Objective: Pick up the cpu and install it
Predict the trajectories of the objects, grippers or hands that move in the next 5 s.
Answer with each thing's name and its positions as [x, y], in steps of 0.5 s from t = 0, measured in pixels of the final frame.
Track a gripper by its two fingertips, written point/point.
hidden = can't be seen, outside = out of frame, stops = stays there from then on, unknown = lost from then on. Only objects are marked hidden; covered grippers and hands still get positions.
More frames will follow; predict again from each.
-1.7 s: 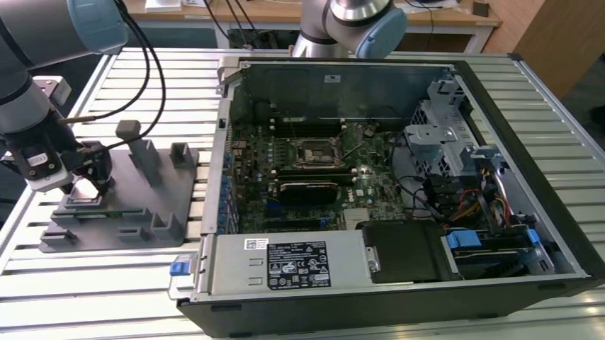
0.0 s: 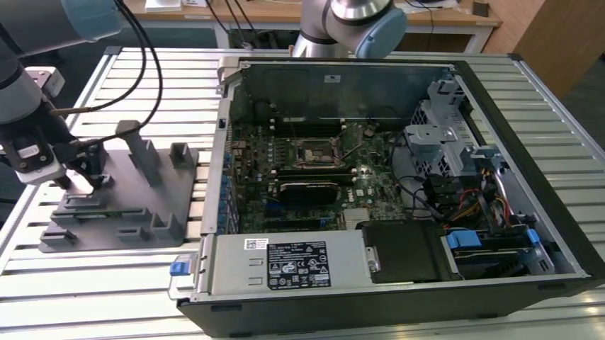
silver square CPU: [79, 184] [77, 181] [74, 178] [71, 175] [68, 172] [64, 167] [59, 162] [54, 157] [47, 149] [40, 142] [33, 134]
gripper: [100, 190]/[74, 191] [96, 185]/[70, 186] [96, 184]/[69, 185] [94, 183]/[67, 183] [91, 179]/[64, 180] [88, 174]/[60, 175] [84, 169]/[55, 170] [79, 163]/[50, 164] [74, 157]/[44, 158] [69, 149]/[38, 150] [62, 141]/[30, 141]

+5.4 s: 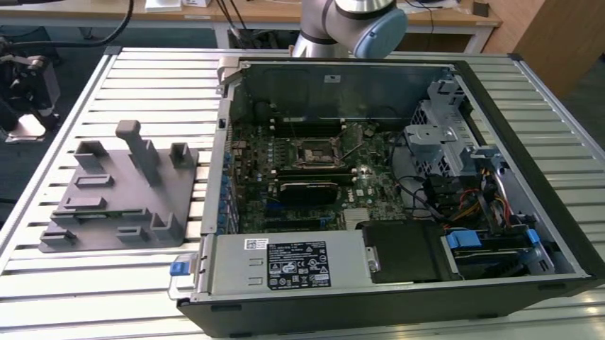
silver square CPU: [27, 127] [20, 118] [14, 109] [16, 108] [29, 108] [43, 108] [60, 108] [76, 108] [92, 108] [107, 108] [122, 108]
gripper: [57, 133]/[24, 134] [50, 124]/[17, 125] [44, 117]/[10, 117] [47, 116]/[12, 117] [59, 116]/[25, 116] [73, 116]/[39, 116] [88, 116]/[54, 116] [103, 115]/[70, 116] [118, 115]/[85, 116] [133, 115]/[100, 115] [147, 115]/[114, 115]

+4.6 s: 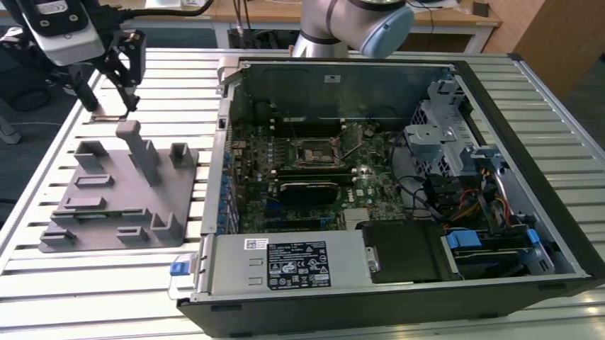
silver square CPU: [110, 108] [124, 108] [139, 108] [154, 108] [168, 108] [183, 107] [198, 107] [212, 107] [224, 107] [235, 106] [245, 106]
gripper: [136, 115]/[103, 115] [150, 115]/[117, 115] [164, 114]/[131, 115] [178, 114]/[145, 115] [191, 114]/[159, 114] [205, 114]/[173, 114] [218, 113]/[187, 114] [232, 113]/[201, 114] [245, 113]/[214, 113] [258, 113]/[227, 113] [263, 113]/[232, 113]

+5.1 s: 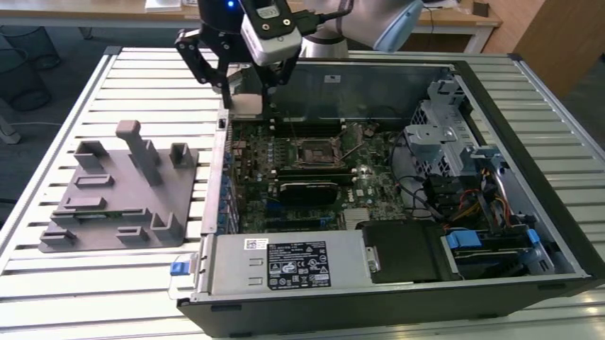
silver square CPU: [247, 106] [255, 104] [263, 101] [271, 99] [278, 98] [285, 97] [293, 96] [300, 95] [307, 94] [313, 93] [316, 91]
gripper: [265, 113]/[234, 112] [274, 112]/[244, 112] [280, 109]/[250, 109] [285, 106]/[256, 105] [294, 104]/[265, 104] [302, 103]/[273, 103] [310, 102]/[280, 102] [314, 102]/[285, 101] [321, 101]/[292, 100] [326, 99]/[298, 98] [329, 97]/[301, 96]

